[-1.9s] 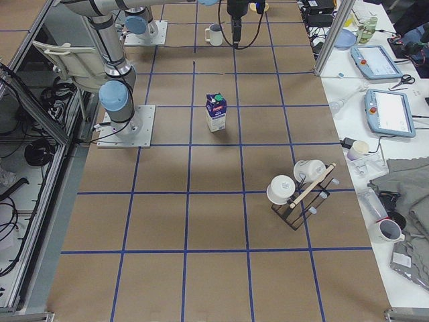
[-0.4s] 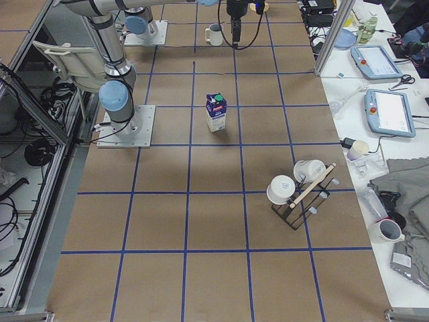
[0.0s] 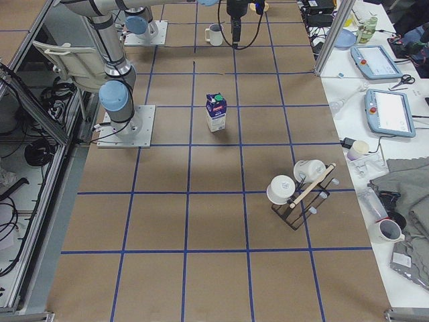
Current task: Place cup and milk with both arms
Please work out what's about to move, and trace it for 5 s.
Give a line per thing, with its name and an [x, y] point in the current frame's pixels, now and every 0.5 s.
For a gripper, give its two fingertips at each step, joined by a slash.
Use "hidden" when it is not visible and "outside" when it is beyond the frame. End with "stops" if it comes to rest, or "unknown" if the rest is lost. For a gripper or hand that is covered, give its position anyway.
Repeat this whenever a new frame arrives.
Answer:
robot's left gripper: outside outside outside outside outside/[226, 1] [221, 2]/[218, 10] [216, 13]/[213, 20] [217, 16]/[215, 24] [218, 19]/[216, 26] [217, 25]/[216, 30] [218, 29]/[218, 30]

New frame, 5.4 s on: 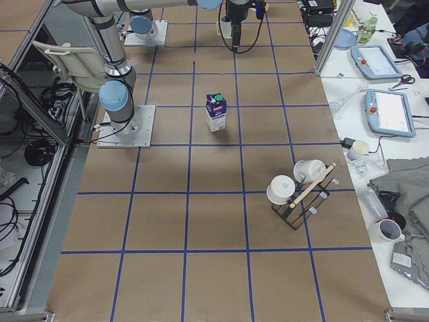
white mug: [225, 27] [238, 38] [251, 49] [260, 59] [262, 63] stops
blue and white milk carton: [216, 113] [216, 113] [216, 113] [216, 113] [216, 113] [216, 113] [216, 113] [216, 113] [218, 114] [232, 105] [252, 90]
robot's left gripper: [227, 22]/[227, 22] [243, 19]/[243, 19] [256, 36]/[256, 36] [260, 51]/[260, 52] [263, 51]/[264, 54] [266, 21]/[268, 30] outside/[249, 1] outside outside stops
robot's right gripper: [234, 38]/[234, 51] [234, 38]/[234, 51] [234, 38]/[234, 51] [234, 38]/[234, 51] [234, 41]/[235, 54] [228, 66]/[233, 80] [217, 90]/[223, 104] [212, 96]/[219, 108] [214, 100]/[217, 106] [227, 89]/[229, 95] [247, 75]/[248, 81]

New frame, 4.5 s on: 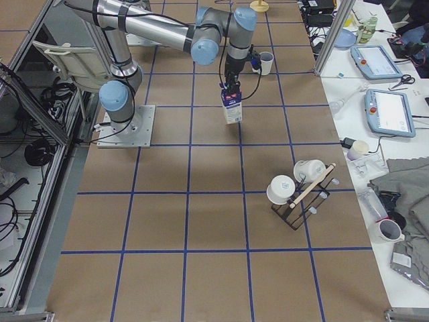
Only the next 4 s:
blue and white milk carton: [232, 105] [253, 90] [263, 78] [266, 70] stops
robot's right gripper: [227, 89]/[229, 95] [248, 75]/[249, 80] [263, 64]/[263, 69] [264, 57]/[263, 62] [264, 57]/[263, 63] [264, 57]/[264, 64] [265, 35]/[265, 48] [245, 30]/[247, 43] [236, 34]/[238, 46]

